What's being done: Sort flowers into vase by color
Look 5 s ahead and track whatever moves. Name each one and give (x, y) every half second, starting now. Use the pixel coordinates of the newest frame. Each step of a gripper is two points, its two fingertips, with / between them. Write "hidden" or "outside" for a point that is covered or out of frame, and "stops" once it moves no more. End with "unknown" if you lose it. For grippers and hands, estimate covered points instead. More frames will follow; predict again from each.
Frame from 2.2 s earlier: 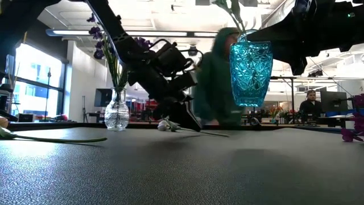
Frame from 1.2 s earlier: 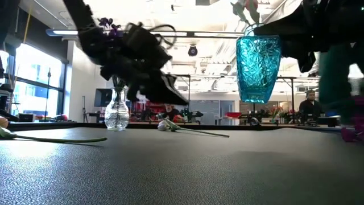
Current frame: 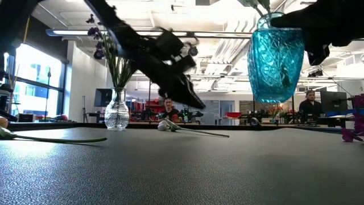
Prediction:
blue glass vase: (275, 60) (284, 96) (287, 104) stops
white tulip: (182, 128) (182, 128) (179, 128) (174, 129) (170, 129) (161, 131) (150, 133) (139, 135) (125, 138) (159, 141) (161, 125)
pink tulip: (268, 20) (273, 39) (273, 42) (271, 40) (270, 39) stops
left gripper: (202, 109)/(205, 106) (199, 128)/(202, 125) (200, 133)/(203, 130) (202, 134)/(205, 132) (204, 136)/(207, 134) (192, 130)/(198, 128) (176, 123)/(185, 120) (161, 115)/(172, 112) (101, 136)/(114, 134) (118, 128)/(123, 126) (135, 119)/(140, 116)
right gripper: (270, 22)/(274, 20) (277, 62)/(281, 59) (281, 67)/(285, 62) (286, 63)/(289, 55) (290, 59)/(293, 49) outside outside outside outside outside outside

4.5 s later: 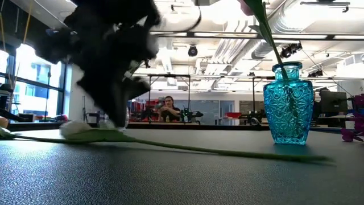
white tulip: (159, 141) (161, 125) (163, 108) (165, 92) (177, 123) (197, 139) (193, 133) (184, 122) hidden hidden hidden
peach tulip: (31, 134) (34, 130) (37, 126) (40, 122) (49, 135) (60, 141) stops
left gripper: (118, 128)/(123, 126) (135, 119)/(140, 116) (152, 110)/(157, 106) (168, 101)/(173, 96) (198, 115)/(204, 111) (181, 97)/(186, 93) (142, 77)/(148, 75) (101, 77)/(110, 76) (99, 54)/(104, 51) (134, 34)/(141, 28) outside
right gripper: outside outside outside outside (296, 66)/(295, 63) (250, 112)/(245, 107) (235, 126)/(230, 121) (222, 135)/(217, 129) outside outside outside

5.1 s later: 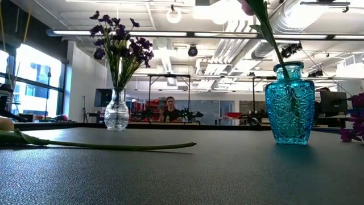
white tulip: hidden hidden (246, 8) (220, 33) (221, 34) (250, 28) (279, 22) (294, 21) (288, 29) (280, 37) (279, 41)
left gripper: outside outside outside outside outside outside outside (176, 30)/(180, 24) (175, 31)/(179, 25) (151, 23)/(155, 18) (111, 11)/(115, 7)

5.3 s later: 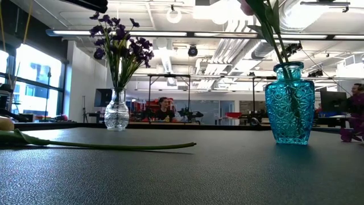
magenta flower bunch: (357, 121) (357, 121) (345, 121) (332, 46) hidden hidden hidden hidden hidden hidden (90, 28)
left gripper: (104, 13)/(107, 9) (102, 34)/(105, 30) (100, 40)/(104, 35) (100, 40)/(104, 35) (105, 11)/(109, 7) outside outside outside outside outside (102, 13)/(103, 9)

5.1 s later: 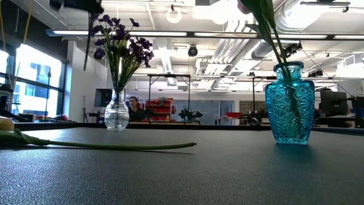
magenta flower bunch: (90, 28) (111, 35) (112, 40) (115, 43) (117, 47) (118, 48) (118, 45) (117, 47) (116, 51) (117, 54) (118, 56)
dark purple flower bunch: (121, 54) (121, 54) (122, 56) (123, 59) (125, 61) (123, 63) (122, 60) stops
left gripper: (102, 13)/(103, 9) (116, 27)/(116, 23) (117, 42)/(118, 38) (119, 53)/(120, 49) (121, 64)/(122, 60) (122, 65)/(122, 60) (125, 53)/(118, 51) (124, 50)/(115, 49) (122, 54)/(113, 52) (122, 55)/(112, 54) (121, 57)/(111, 56)

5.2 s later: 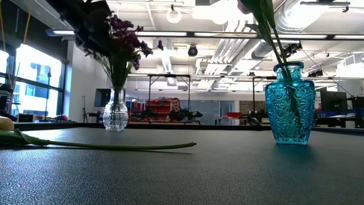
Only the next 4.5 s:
peach tulip: (60, 141) (60, 141) (60, 141) (60, 141) (70, 140) (80, 140) (98, 141) (102, 141) (139, 148) (136, 149)
right gripper: outside outside outside outside outside outside (80, 130)/(87, 129) (172, 72)/(176, 74) (56, 104)/(88, 107) (70, 155)/(107, 146)

